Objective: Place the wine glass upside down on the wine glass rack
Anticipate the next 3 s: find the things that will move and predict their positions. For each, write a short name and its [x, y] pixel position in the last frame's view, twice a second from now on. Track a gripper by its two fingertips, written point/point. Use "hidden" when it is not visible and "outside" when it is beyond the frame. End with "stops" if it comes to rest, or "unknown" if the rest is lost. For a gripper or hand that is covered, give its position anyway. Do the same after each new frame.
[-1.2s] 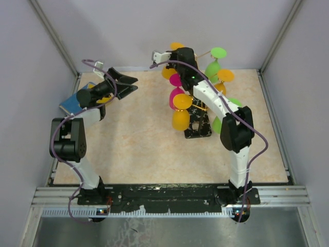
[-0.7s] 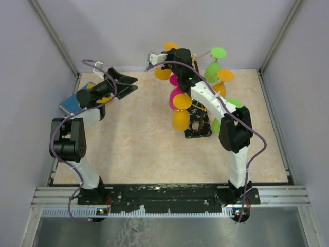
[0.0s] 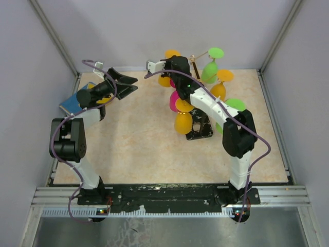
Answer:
robot's left gripper: [137, 80]/[137, 86] [137, 80]/[137, 86] [137, 80]/[137, 86] [137, 77]/[137, 84] [134, 59]/[136, 67] [115, 44]/[127, 45] [106, 48]/[120, 47]
robot's right gripper: [173, 57]/[174, 56] [177, 54]/[177, 54] [180, 57]/[180, 53] [180, 58]/[182, 49] [180, 56]/[192, 38] [195, 47]/[215, 33] [195, 46]/[215, 33]

